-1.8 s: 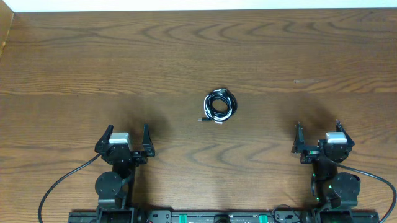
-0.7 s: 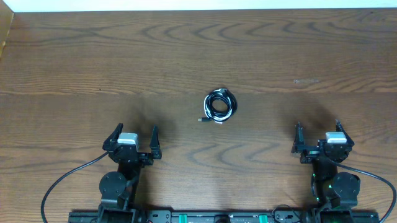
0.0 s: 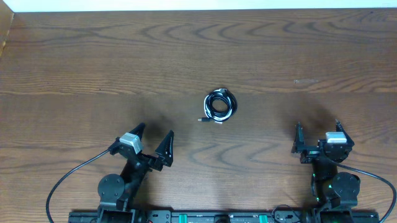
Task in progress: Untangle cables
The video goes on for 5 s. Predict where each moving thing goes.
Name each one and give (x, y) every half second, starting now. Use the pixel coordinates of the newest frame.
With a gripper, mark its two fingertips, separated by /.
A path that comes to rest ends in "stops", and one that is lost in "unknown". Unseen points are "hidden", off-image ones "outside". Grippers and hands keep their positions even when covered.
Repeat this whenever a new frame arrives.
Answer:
white USB cable: (218, 107) (218, 107) (218, 107) (218, 107) (221, 106) (224, 106) (217, 103) (219, 110) (223, 118) (224, 117) (227, 103)
short black USB cable: (220, 107) (220, 107) (220, 107) (220, 107) (222, 107) (225, 106) (218, 101) (220, 108) (224, 116) (226, 116) (227, 102)
long coiled black cable: (221, 105) (221, 105) (221, 105) (221, 105) (223, 104) (226, 104) (221, 101) (223, 108) (226, 115) (227, 114) (225, 104)
robot's left gripper: (144, 124)/(171, 133) (132, 121)/(164, 122) (175, 121)/(202, 120) (185, 95)/(214, 94) (199, 94)/(219, 93) (215, 99)/(216, 99) (216, 78)/(218, 78) (234, 74)/(238, 74) (202, 98)/(228, 97) (216, 106)/(218, 106) (231, 85)/(232, 85)

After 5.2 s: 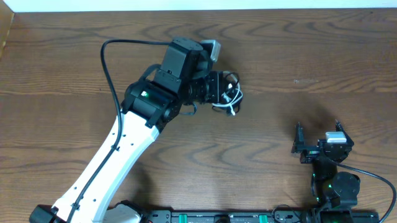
white USB cable: (229, 95) (220, 111) (224, 111) (229, 111) (241, 102) (252, 102) (241, 116) (236, 115) stops
short black USB cable: (227, 93) (223, 105) (226, 106) (230, 107) (241, 99) (254, 87) (253, 87) (249, 87) (243, 85) stops
long coiled black cable: (223, 97) (220, 112) (220, 112) (220, 113) (220, 113) (221, 116) stops
robot's left gripper: (226, 83)/(227, 84) (222, 88)/(223, 88) (218, 96)/(219, 96) (226, 108)/(227, 108) (245, 90)/(246, 90) (254, 71)/(255, 71) (255, 70)/(255, 70) (250, 69)/(251, 70) (239, 70)/(240, 70) stops
robot's right gripper: (298, 125)/(334, 124) (298, 125)/(334, 124) (274, 134)/(302, 121) (291, 132)/(321, 117) (274, 126)/(301, 109) (262, 114)/(279, 101) (264, 92)/(279, 96) (243, 97)/(257, 98) (258, 101)/(276, 108) (257, 90)/(273, 95) (249, 87)/(263, 88)

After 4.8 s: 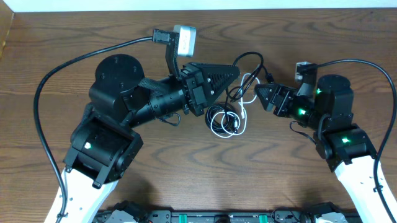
white USB cable: (235, 111) (237, 116) (252, 111) (267, 107) (291, 98) (314, 90) (323, 87) (329, 83) (367, 67) (338, 85) (311, 102)
short black USB cable: (243, 85) (243, 85) (218, 101) (192, 118) (199, 125) (205, 132) (208, 134) stops
robot's left gripper: (237, 70)/(238, 70) (236, 71)/(237, 71) (189, 79)/(191, 78) (163, 84)/(165, 83) (175, 93)/(178, 92) (169, 102)/(187, 95) (169, 108)/(189, 100) stops
robot's right gripper: (255, 87)/(270, 90) (251, 87)/(252, 87) (272, 101)/(272, 101) (303, 71)/(303, 71) (314, 60)/(314, 60) (396, 13)/(396, 13) (359, 15)/(359, 15) outside outside (370, 10)/(370, 10) (357, 36)/(369, 38)

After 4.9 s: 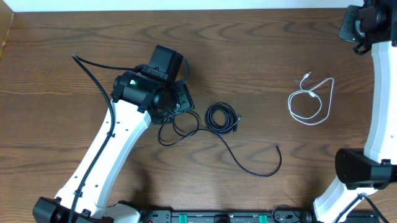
short black USB cable: (207, 136) (207, 136) (207, 136) (207, 136) (207, 136) (207, 136) (207, 136) (206, 136) (201, 137) (179, 125) (164, 117)
robot's left gripper: (168, 110)/(189, 103) (162, 109)/(183, 100) (156, 121)/(177, 110) (159, 142)/(179, 130) (165, 144)/(181, 131) (169, 147)/(184, 134) (168, 144)/(181, 129) (166, 149)/(178, 135) (173, 133)/(174, 133) (163, 94)/(164, 94) (142, 99)/(144, 99)
robot's right gripper: (364, 32)/(368, 32) (303, 59)/(338, 67) (253, 84)/(281, 91) (233, 92)/(262, 96) stops

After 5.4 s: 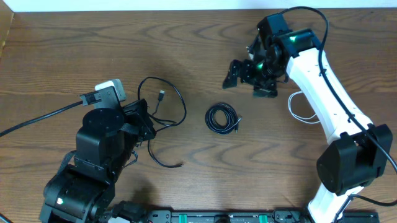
short black USB cable: (161, 118) (162, 116) (165, 114) (173, 111) (176, 111) (185, 119) stops
robot's left gripper: (143, 101)/(144, 101) (143, 100)/(144, 100) (149, 93)/(151, 92) (131, 107)/(133, 107) (88, 107)/(89, 106) (85, 104)/(93, 99) (119, 112)/(150, 102) (152, 111)/(179, 109) (161, 109)/(183, 110) (169, 108)/(179, 108) (171, 108)/(180, 108)
robot's right gripper: (223, 85)/(250, 94) (175, 98)/(195, 100) (170, 110)/(187, 109) (200, 106)/(200, 106) (206, 103)/(206, 103) (200, 100)/(200, 100) (192, 98)/(192, 98) (193, 99)/(193, 99) (194, 97)/(194, 97) stops

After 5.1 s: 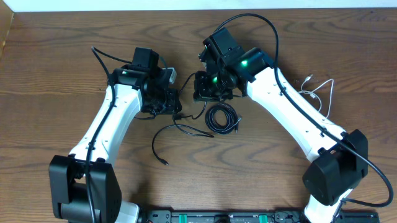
short black USB cable: (184, 118) (185, 116) (169, 106) (151, 91) (133, 69) (117, 52) (116, 37) (132, 26) (136, 23) (132, 32) (132, 32)
robot's left gripper: (171, 107)/(181, 107) (176, 107)/(177, 107) (166, 94)/(167, 95) (128, 67)/(130, 67) (95, 5)/(97, 5) outside outside outside (31, 43)/(56, 29) (50, 49)/(74, 36) (116, 45)/(135, 38)
robot's right gripper: (195, 96)/(195, 96) (195, 96)/(195, 96) (187, 97)/(204, 99) (175, 106)/(204, 106) (177, 112)/(206, 112) (170, 126)/(199, 120) (167, 131)/(196, 123) (167, 132)/(197, 123) (168, 142)/(197, 132) (169, 141)/(198, 131) (197, 121)/(228, 118)

